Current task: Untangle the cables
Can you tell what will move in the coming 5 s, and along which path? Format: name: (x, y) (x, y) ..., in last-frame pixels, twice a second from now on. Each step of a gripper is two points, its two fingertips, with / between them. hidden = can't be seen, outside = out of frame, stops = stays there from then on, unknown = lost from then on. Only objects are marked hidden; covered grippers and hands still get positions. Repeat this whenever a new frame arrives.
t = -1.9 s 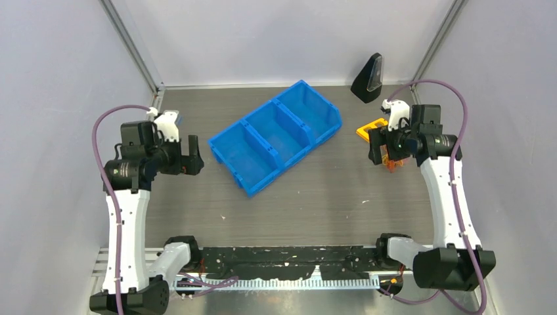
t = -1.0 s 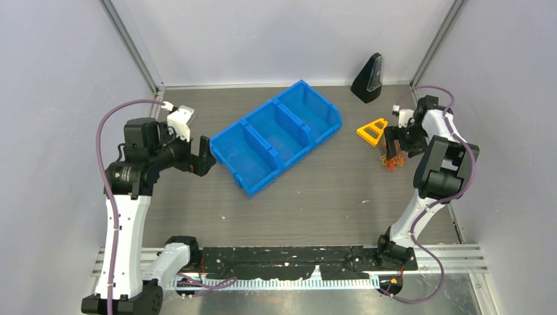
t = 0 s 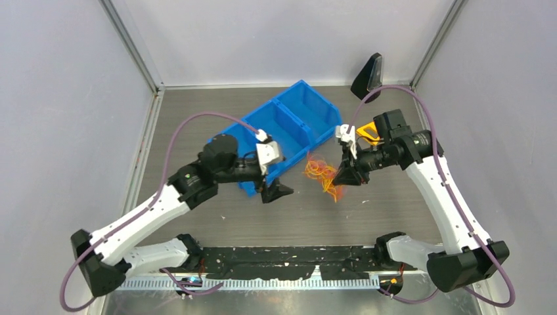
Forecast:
thin red cable: (323, 173) (325, 208) (324, 224) (321, 218) (320, 201) (321, 188) (323, 163) (338, 161) (348, 156) (355, 147) (344, 158)
red-orange cable: (324, 175) (326, 210) (325, 225) (321, 219) (319, 202) (315, 193) (285, 188) (275, 203) (267, 209) (259, 211) (259, 211)
yellow-orange cable: (322, 176) (323, 209) (323, 224) (319, 218) (320, 203) (317, 194) (291, 189) (278, 203) (271, 210) (262, 213) (261, 213)
yellow-orange cable: (325, 178) (325, 211) (324, 226) (321, 220) (322, 205) (319, 196) (290, 190) (278, 205) (270, 212) (263, 214) (262, 215)
thin red cable: (326, 176) (327, 210) (326, 225) (322, 219) (320, 202) (316, 193) (286, 188) (276, 203) (268, 209) (260, 212) (259, 212)
robot's left gripper: (288, 160)/(295, 190) (314, 177)/(317, 195) (273, 181)/(280, 208) (264, 177)/(274, 203) (292, 170)/(299, 198) (303, 192)/(303, 193) (259, 198)/(259, 199) (250, 211)/(250, 212) (238, 222)/(238, 223) (227, 226)/(227, 227) (227, 223)/(227, 224)
robot's right gripper: (333, 182)/(333, 179) (322, 195)/(321, 190) (331, 221)/(332, 199) (325, 212)/(325, 211) (319, 187)/(319, 186) (323, 178)/(324, 177) (383, 128)/(384, 128) (402, 128)/(402, 128) (432, 108)/(433, 108) (451, 90)/(451, 90) (437, 86)/(438, 86)

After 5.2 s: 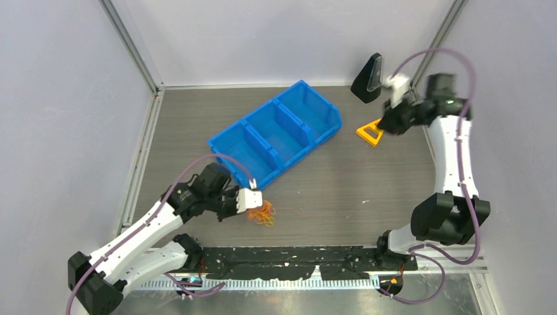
thin red cable: (335, 167) (321, 189) (318, 190) (318, 188) (337, 173) (337, 178) (341, 180) (336, 150) (319, 104) (312, 109) (311, 121)
red-orange cable: (261, 211) (273, 202) (270, 198) (267, 197) (253, 208) (255, 207) (256, 207) (256, 206) (257, 205) (263, 199) (276, 189)
yellow-orange cable: (263, 213) (274, 205) (271, 202) (269, 200) (256, 209) (258, 208) (259, 208) (259, 208) (260, 207) (265, 202) (278, 191)
yellow-orange cable: (263, 215) (275, 206) (272, 203) (270, 201) (257, 211) (259, 209) (259, 209) (260, 208) (260, 208) (266, 203) (278, 193)
thin red cable: (261, 212) (273, 203) (270, 199) (267, 198) (253, 209) (255, 208) (256, 208) (256, 207) (257, 206) (264, 200) (276, 188)
robot's left gripper: (242, 211)/(242, 212) (258, 204)/(258, 205) (256, 199)/(257, 200) (253, 195)/(253, 196) (233, 211)/(233, 212) (234, 214)/(234, 215) (239, 209)/(240, 210) (240, 208)/(240, 209) (242, 206)/(242, 207) (247, 200)/(247, 201) (264, 190)/(264, 191)
robot's right gripper: (378, 128)/(380, 126) (332, 186)/(338, 167) (296, 206)/(302, 194) (299, 201)/(299, 201) (354, 153)/(354, 153) (353, 157)/(353, 156) (336, 183)/(349, 169) (338, 180)/(339, 178) (329, 104)/(330, 104) (305, 111)/(321, 100) (312, 160)/(322, 146)

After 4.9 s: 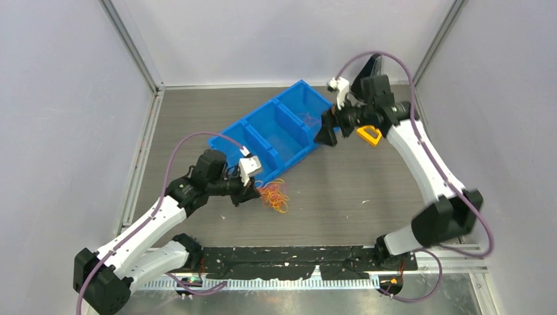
red-orange cable: (272, 193) (284, 175) (289, 171) (304, 174) (316, 176) (335, 175) (316, 199) (313, 198) (304, 196) (298, 189) (287, 176)
yellow-orange cable: (275, 196) (285, 178) (292, 175) (307, 173) (329, 166) (335, 168) (315, 188) (311, 187) (300, 178) (290, 169) (267, 146)
yellow-orange cable: (276, 198) (285, 179) (289, 177) (298, 177) (302, 181) (308, 190) (298, 204) (296, 203) (291, 203) (287, 199) (282, 191)
thin red cable: (273, 193) (284, 174) (286, 171) (296, 177) (304, 184) (323, 184) (314, 199) (310, 200) (301, 197) (295, 190) (282, 176)
robot's left gripper: (260, 193)/(260, 194) (277, 177)/(277, 178) (265, 178)/(266, 179) (247, 196)/(248, 197) (225, 218)/(225, 219) (246, 178)/(253, 204) (295, 160)/(304, 183) (306, 172)/(306, 173) (291, 156)/(291, 157) (276, 144)/(276, 144) (226, 89)/(227, 90)
robot's right gripper: (314, 141)/(327, 127) (289, 191)/(295, 176) (304, 168)/(304, 167) (343, 160)/(343, 160) (383, 137)/(384, 137) (345, 146)/(346, 145) (321, 164)/(322, 164) (315, 172)/(324, 158) (295, 190)/(306, 174) (297, 184)/(302, 178) (297, 187)/(300, 184)

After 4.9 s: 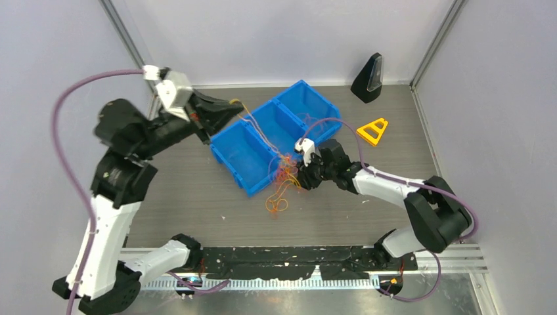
red-orange cable: (286, 174) (288, 181) (321, 174) (341, 173) (346, 187) (349, 193) (346, 190) (328, 173) (317, 177) (310, 185) (293, 163)
yellow-orange cable: (270, 148) (258, 140) (277, 132) (286, 134) (292, 184) (296, 210) (306, 209) (309, 199) (305, 203) (305, 207) (318, 199)
yellow-orange cable: (280, 191) (288, 191) (325, 181) (344, 178) (324, 200) (312, 210) (302, 212) (281, 213) (275, 216) (274, 217) (286, 209)
thin red cable: (283, 176) (279, 175) (310, 166) (322, 164) (317, 191) (314, 204) (315, 204) (314, 200) (314, 202) (312, 202) (320, 198)
robot's left gripper: (243, 103)/(243, 104) (214, 80)/(214, 81) (222, 85)/(223, 86) (221, 89)/(221, 90) (259, 174)/(259, 174) (249, 189)/(250, 190) (243, 192)/(245, 203) (257, 157)/(267, 185) (301, 165)/(309, 187) (313, 175)/(313, 176) (285, 149)/(285, 150)
robot's right gripper: (296, 183)/(299, 178) (301, 186)/(302, 185) (350, 176)/(351, 175) (365, 176)/(365, 175) (349, 191)/(355, 174) (332, 198)/(338, 179) (347, 190)/(353, 181) (328, 165)/(328, 164) (315, 178)/(315, 177) (315, 182)/(315, 180) (337, 185)/(339, 184)

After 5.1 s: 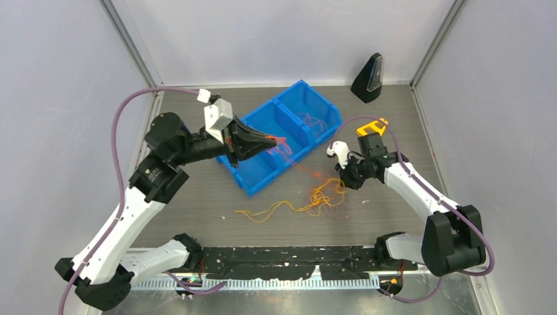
red-orange cable: (288, 155) (239, 89) (249, 127) (249, 139) (250, 168) stops
yellow-orange cable: (322, 196) (327, 200) (329, 199) (328, 193) (326, 191) (325, 189) (323, 192) (313, 187) (301, 171) (279, 137) (254, 116)
yellow-orange cable: (290, 206) (291, 208) (292, 208) (290, 207) (290, 207) (290, 207) (290, 207) (285, 208) (288, 207) (301, 201) (316, 202)
thin red cable: (323, 197) (331, 202) (332, 201) (331, 199) (329, 198) (326, 198) (326, 198) (316, 197) (316, 192) (325, 185) (332, 180)
robot's left gripper: (277, 140)/(277, 141) (236, 87)/(237, 89) (255, 105)/(255, 105) (250, 132)/(251, 133) (245, 132)/(262, 151) (297, 161)/(301, 186) (315, 175)/(316, 182) (302, 158)/(302, 158) (288, 124)/(289, 125) (226, 74)/(227, 75) (160, 31)/(162, 32)
robot's right gripper: (341, 185)/(341, 184) (356, 192)/(357, 192) (350, 182)/(350, 181) (343, 175)/(343, 175) (336, 172)/(336, 172) (326, 169)/(326, 169) (319, 170)/(319, 170) (306, 187)/(316, 169) (306, 181)/(311, 175) (319, 180)/(323, 176) (339, 183)/(341, 181)

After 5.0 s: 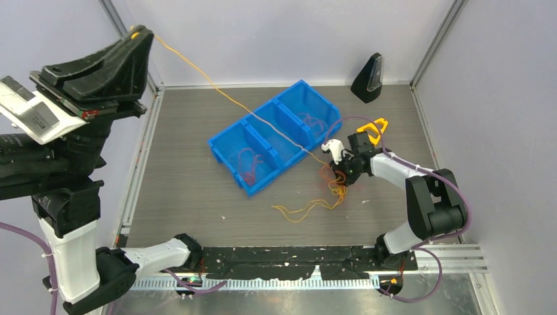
yellow-orange cable: (252, 115) (225, 103) (274, 193) (290, 202) (296, 199) (298, 198) (291, 200) (276, 192) (273, 194) (271, 185) (266, 140)
yellow-orange cable: (318, 203) (326, 207) (327, 206) (327, 206) (325, 207) (324, 207) (328, 205) (335, 206) (333, 208) (335, 207) (349, 202)
robot's left gripper: (152, 25)/(153, 26) outside (221, 129)/(222, 130) (254, 190)/(254, 192) (294, 179)/(295, 203) (313, 182)/(314, 198) (295, 197)/(295, 198) (256, 207)/(256, 208) (261, 199)/(261, 200) (262, 171)/(262, 172) (241, 110)/(241, 111)
robot's right gripper: (339, 183)/(341, 180) (343, 182)/(344, 180) (346, 177)/(346, 177) (338, 176)/(338, 176) (327, 177)/(327, 177) (325, 175)/(325, 175) (338, 167)/(339, 166) (359, 168)/(360, 167) (343, 178)/(356, 164) (334, 193)/(338, 185) (353, 181)/(354, 179)

